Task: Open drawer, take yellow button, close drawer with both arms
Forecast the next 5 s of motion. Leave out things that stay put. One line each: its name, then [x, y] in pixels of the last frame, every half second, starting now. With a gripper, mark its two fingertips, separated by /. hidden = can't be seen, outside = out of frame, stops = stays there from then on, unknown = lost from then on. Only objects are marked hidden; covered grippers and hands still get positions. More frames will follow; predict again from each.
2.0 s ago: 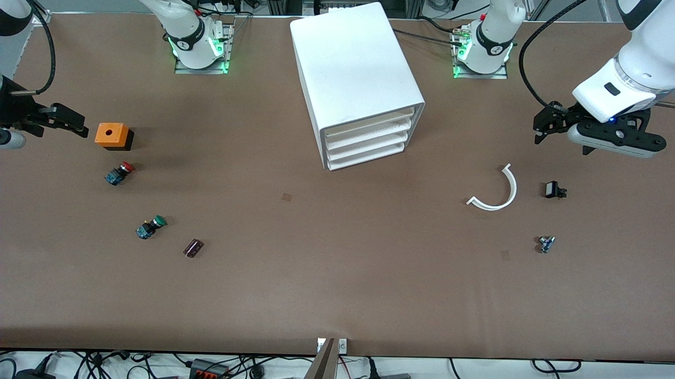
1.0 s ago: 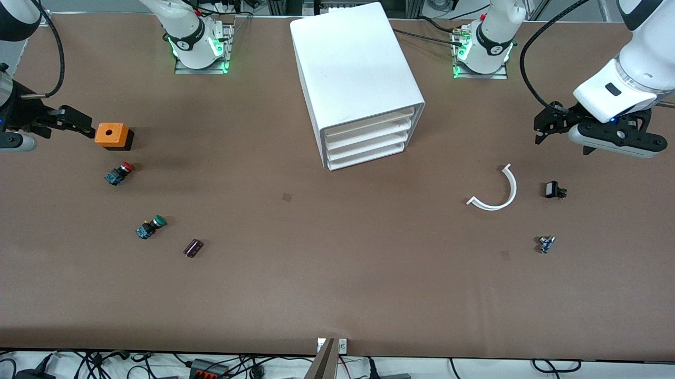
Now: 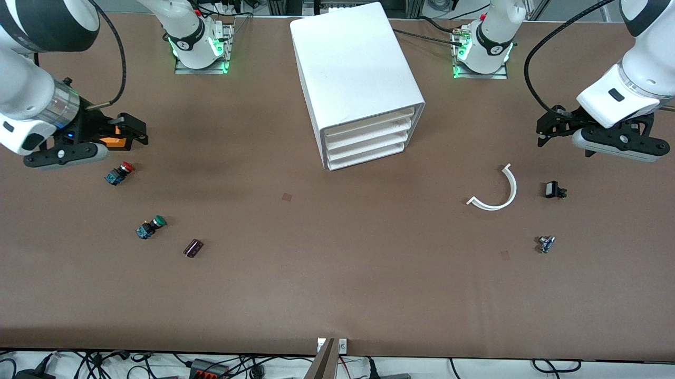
robot's left gripper: [540, 144]/[583, 154] [540, 144]/[583, 153] [540, 144]/[583, 153] [539, 144]/[583, 153] [539, 143]/[582, 152] [496, 128]/[532, 142] [444, 130]/[471, 145] [403, 123]/[421, 139] [392, 135]/[397, 154] [385, 124]/[385, 137] [379, 112]/[379, 121]
robot's right gripper: [107, 148]/[145, 142] [130, 153]/[167, 145] [155, 159]/[191, 148] [167, 167]/[203, 154] [178, 168]/[213, 155] [181, 169]/[216, 155] [183, 171]/[217, 158] [183, 173]/[218, 159] [189, 177]/[223, 164] [206, 187]/[239, 174] [222, 191]/[254, 178]

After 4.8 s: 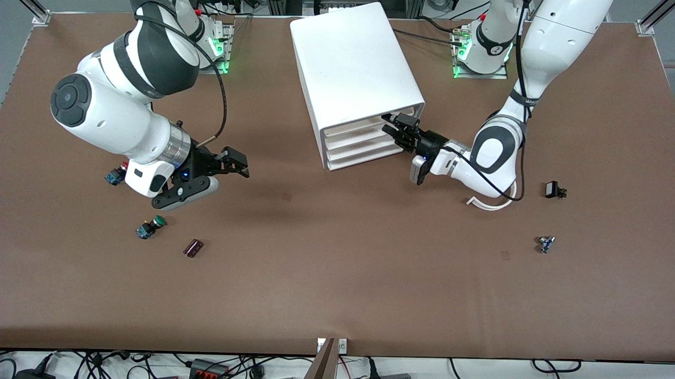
white drawer: [362, 88] [366, 103] [370, 119] [377, 138] stops
yellow push button: hidden hidden [366, 116] [371, 134] [371, 134] [371, 134] [371, 134] [371, 134] hidden hidden [372, 134]
robot's left gripper: [382, 115]/[382, 127] [379, 114]/[379, 117] [389, 143]/[389, 145] [394, 164]/[395, 172] [422, 170]/[432, 185] [449, 166]/[476, 177] [489, 181]/[525, 190] [497, 188]/[532, 196] [491, 187]/[525, 191] stops
robot's right gripper: [213, 189]/[246, 176] [228, 194]/[260, 181] [245, 197]/[277, 184] [263, 198]/[295, 186] [285, 189]/[318, 177] [317, 175]/[352, 165] [337, 169]/[371, 159] [351, 156]/[385, 146] [357, 147]/[389, 138] [354, 143]/[383, 135] [365, 141]/[378, 137]

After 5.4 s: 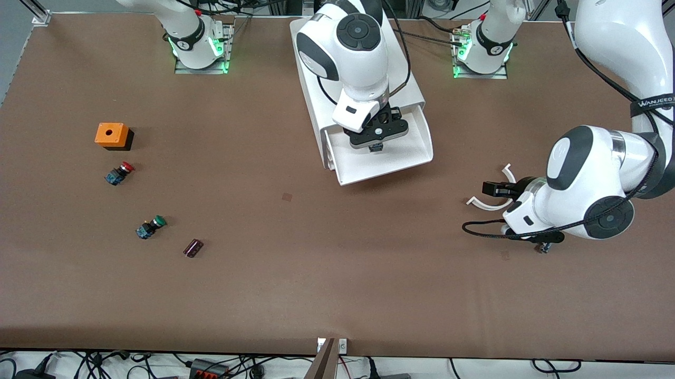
white drawer: [377, 138] [377, 138] [377, 138] [377, 138] [376, 136] [373, 125] [365, 101] [362, 90] stops
yellow push button: [374, 137] [332, 158] [266, 184] [229, 197] [217, 202] [220, 204] stops
robot's left gripper: [488, 185]/[522, 188] [479, 184]/[513, 187] [457, 197]/[492, 200] [396, 204]/[429, 201] [372, 189]/[403, 184] [363, 171]/[394, 166] [353, 149]/[383, 146] [351, 141]/[381, 138] [353, 136]/[383, 133] [368, 154]/[400, 150] [432, 182]/[470, 183]
robot's right gripper: [367, 142]/[381, 139] [323, 170]/[338, 168] [248, 199]/[262, 197] [217, 206]/[230, 203] [211, 207]/[223, 204] [215, 210]/[225, 206] [194, 215]/[222, 206] [143, 201]/[179, 192] [100, 187]/[139, 181] [76, 187]/[117, 183] [39, 179]/[82, 177]

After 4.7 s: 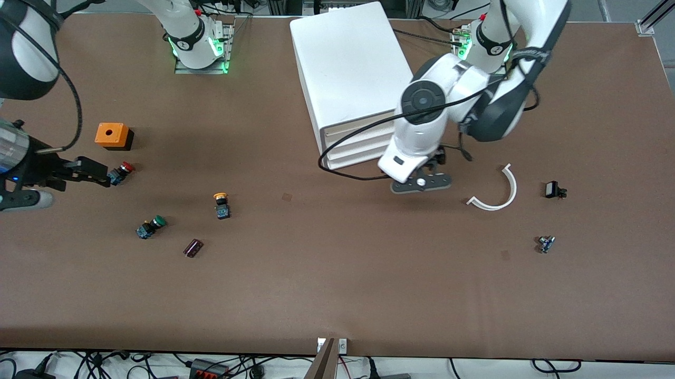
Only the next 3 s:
robot's left gripper: [393, 172]/[427, 167] [458, 186]/[498, 187] [501, 173]/[545, 178] [538, 145]/[580, 152] [540, 143]/[582, 149] [538, 139]/[580, 146] [534, 138]/[576, 145]
robot's right gripper: [66, 187]/[107, 183] [26, 173]/[69, 172] [27, 155]/[71, 156] [41, 137]/[83, 139] [43, 130]/[85, 132] stops

